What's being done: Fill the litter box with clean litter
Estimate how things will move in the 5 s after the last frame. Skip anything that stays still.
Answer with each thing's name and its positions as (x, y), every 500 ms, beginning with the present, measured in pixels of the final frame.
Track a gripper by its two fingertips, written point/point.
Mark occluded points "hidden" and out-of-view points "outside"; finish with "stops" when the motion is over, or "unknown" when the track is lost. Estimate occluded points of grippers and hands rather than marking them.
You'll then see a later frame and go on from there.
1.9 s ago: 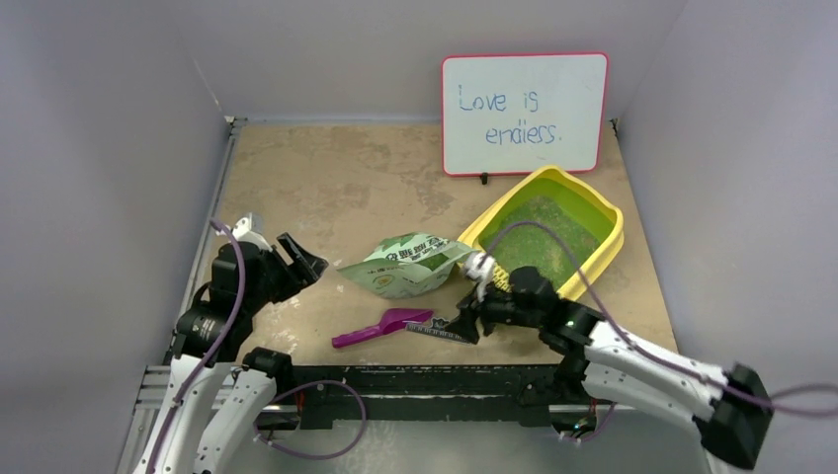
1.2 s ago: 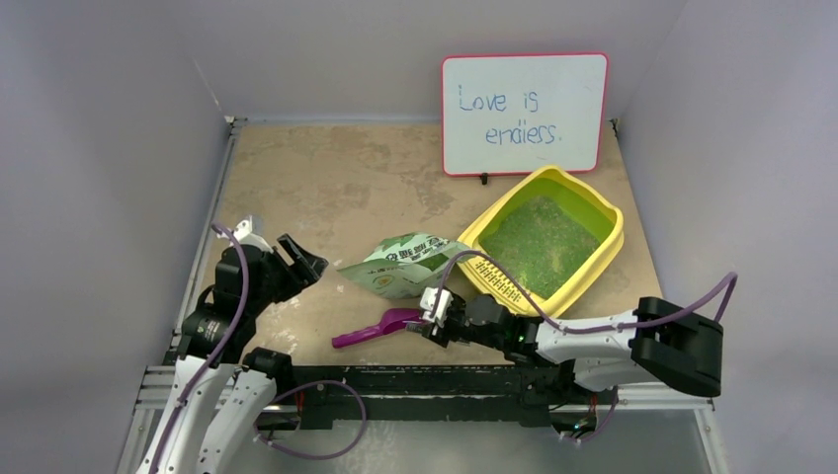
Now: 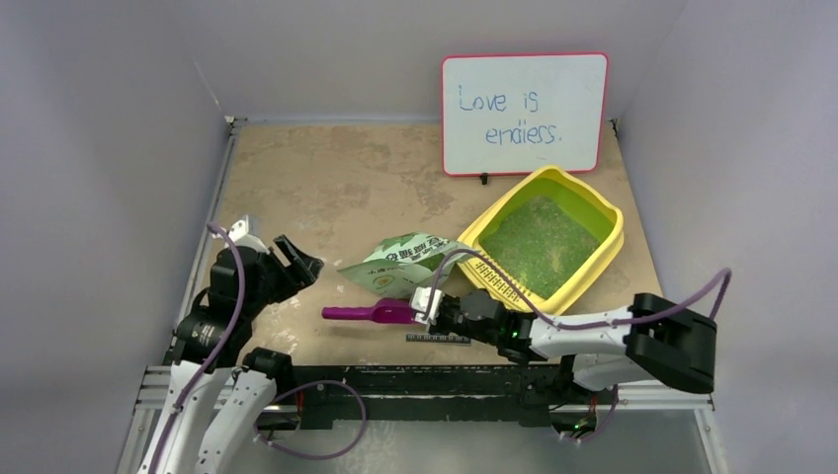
magenta plastic scoop: (378, 312) (388, 321) (402, 305) (421, 248) (423, 251) (422, 247) (424, 246) (441, 296) (460, 363) (467, 383) (467, 384)
robot's left gripper: (296, 274)/(320, 262) (287, 236)/(310, 239) (349, 176)/(366, 185) (447, 207)/(459, 223) (451, 222)/(459, 234) (446, 216)/(454, 228) (445, 216)/(451, 226) (433, 215)/(434, 216) (431, 215)/(434, 218) (405, 228)/(419, 240) (372, 252)/(385, 261)
robot's right gripper: (411, 306)/(411, 305) (418, 315)/(417, 315) (444, 256)/(443, 255) (463, 219)/(463, 218) (464, 223)/(464, 222) (460, 218)/(460, 218) (459, 217)/(459, 216) (461, 224)/(468, 203) (468, 248)/(481, 223) (463, 323)/(476, 308) (443, 384)/(451, 361)

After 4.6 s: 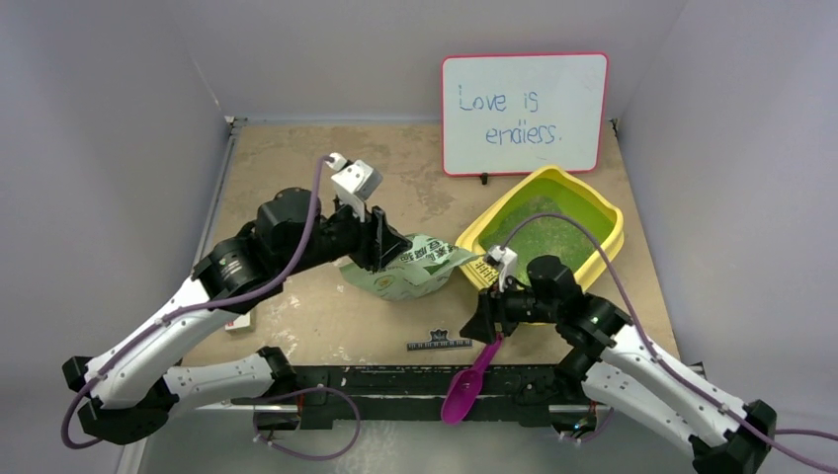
magenta plastic scoop: (467, 384) (467, 384) (467, 384) (467, 384) (467, 384) (468, 384) (469, 382) (471, 363) (515, 306) (541, 228) (541, 209)
robot's left gripper: (398, 231)/(411, 242) (369, 253)/(382, 262) (364, 255)/(379, 264) (350, 258)/(367, 266) (340, 283)/(361, 289) (341, 276)/(362, 282) (346, 274)/(367, 280) (355, 259)/(378, 266) (408, 216)/(433, 226) (451, 206)/(474, 218) (486, 222)/(507, 235)
robot's right gripper: (460, 332)/(473, 318) (443, 385)/(451, 362) (441, 385)/(447, 359) (441, 378)/(457, 354) (466, 363)/(498, 363) (474, 352)/(497, 364) (478, 349)/(485, 354) (469, 325)/(477, 329) (531, 263)/(539, 268) (562, 187)/(571, 193) (562, 163)/(570, 170)

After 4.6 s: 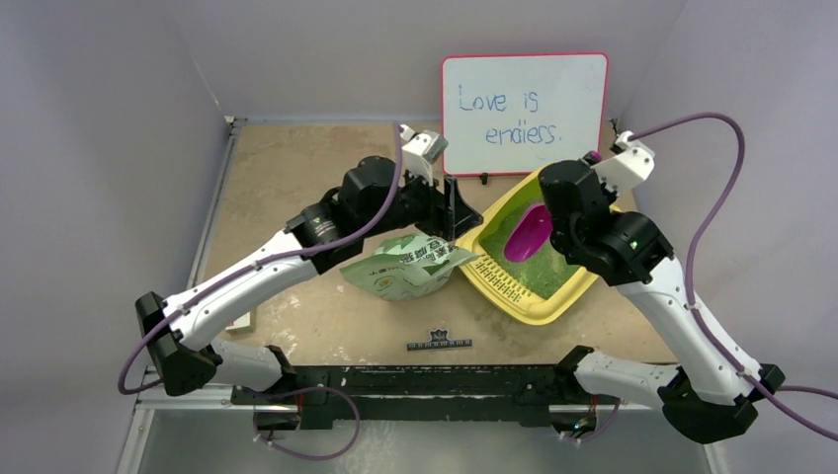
magenta plastic scoop: (543, 217) (541, 207) (524, 191) (477, 161) (447, 177) (430, 202) (435, 204) (441, 205) (444, 205) (447, 204) (464, 220)
robot's left gripper: (460, 207)/(482, 218) (489, 222)/(508, 234) (504, 229)/(506, 231) (435, 189)/(437, 191) (388, 205)/(390, 207) (393, 212)/(394, 214) (401, 214)/(402, 217) (405, 214)/(405, 216) (406, 214)/(406, 216) (400, 186)/(413, 206) (322, 176)/(353, 200)
robot's right gripper: (566, 178)/(575, 184) (561, 162)/(570, 169) (557, 166)/(568, 175) (514, 169)/(560, 169) (490, 162)/(530, 152) (471, 197)/(485, 174) (470, 205)/(473, 187) (468, 202)/(470, 193) (470, 200)/(471, 195) (471, 198)/(473, 194) (506, 212)/(512, 208)

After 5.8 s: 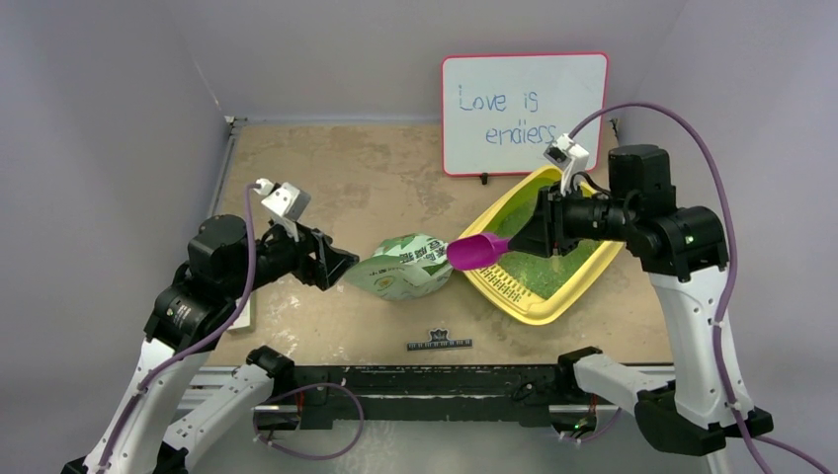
magenta plastic scoop: (492, 249) (488, 246) (483, 243) (479, 244) (468, 250) (459, 250) (451, 252) (444, 250) (434, 238) (438, 251) (448, 242)
robot's left gripper: (334, 238)/(358, 255) (335, 247)/(359, 265) (331, 251)/(357, 270) (345, 252)/(369, 271) (342, 253)/(366, 279) (346, 256)/(371, 278) (362, 257)/(376, 270) (370, 261)/(371, 262) (363, 226)/(364, 227) (354, 211)/(366, 223) (353, 248)/(370, 275)
robot's right gripper: (510, 242)/(516, 239) (504, 249)/(511, 245) (472, 251)/(480, 246) (486, 235)/(495, 232) (468, 244)/(476, 241) (458, 236)/(467, 233) (442, 244)/(450, 241) (445, 244)/(453, 240) (433, 228)/(441, 224) (430, 247)/(438, 243) (445, 227)/(454, 224)

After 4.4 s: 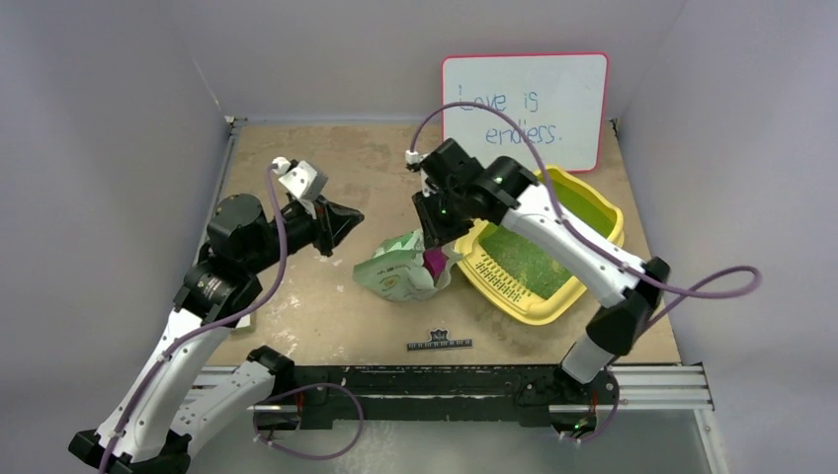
magenta plastic scoop: (436, 253) (448, 244) (449, 236) (442, 240) (437, 241) (441, 239) (460, 236) (478, 237) (480, 238) (483, 241) (486, 246)
robot's left gripper: (360, 211)/(363, 214) (353, 246)/(371, 271) (364, 252)/(379, 272) (375, 250)/(376, 251) stops
robot's right gripper: (429, 244)/(437, 240) (444, 228)/(453, 225) (450, 213)/(459, 211) (435, 226)/(444, 222) (433, 230)/(440, 227) (438, 230)/(443, 230) (462, 225)/(466, 227) (500, 225)/(501, 228) (504, 229)/(505, 233) (504, 234)/(505, 238) (508, 241)/(509, 246)

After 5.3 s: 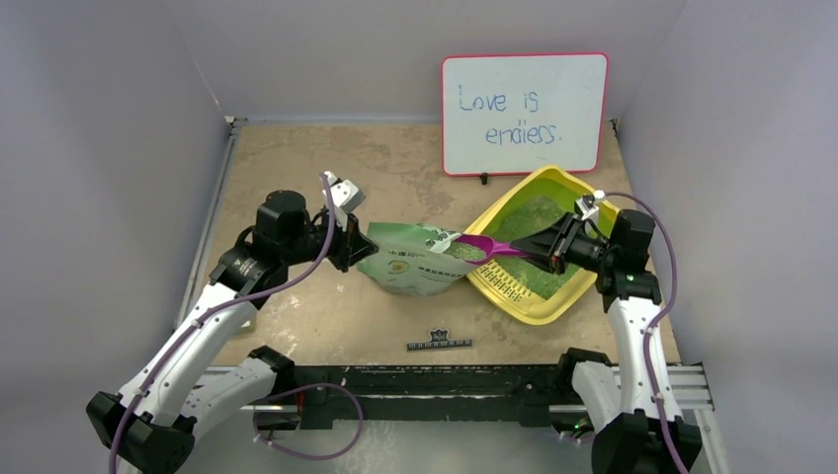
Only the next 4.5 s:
magenta plastic scoop: (487, 249) (500, 242) (504, 234) (518, 230) (531, 226) (552, 225) (589, 223) (603, 214) (576, 209) (540, 202)
green litter bag: (415, 258) (416, 253) stops
robot's left gripper: (377, 245)/(378, 246) (383, 232)/(384, 233) (390, 213)/(391, 214) (391, 214)/(392, 214) (390, 217)/(391, 218) (388, 220)/(389, 221) (387, 223)/(388, 224) stops
robot's right gripper: (512, 243)/(513, 248) (526, 235)/(526, 241) (538, 229)/(537, 235) (550, 227)/(549, 232) (564, 227)/(563, 232) (579, 228)/(578, 234) (606, 224)/(610, 231) (621, 207)/(627, 213) (586, 199)/(594, 203) (534, 190)/(541, 193)

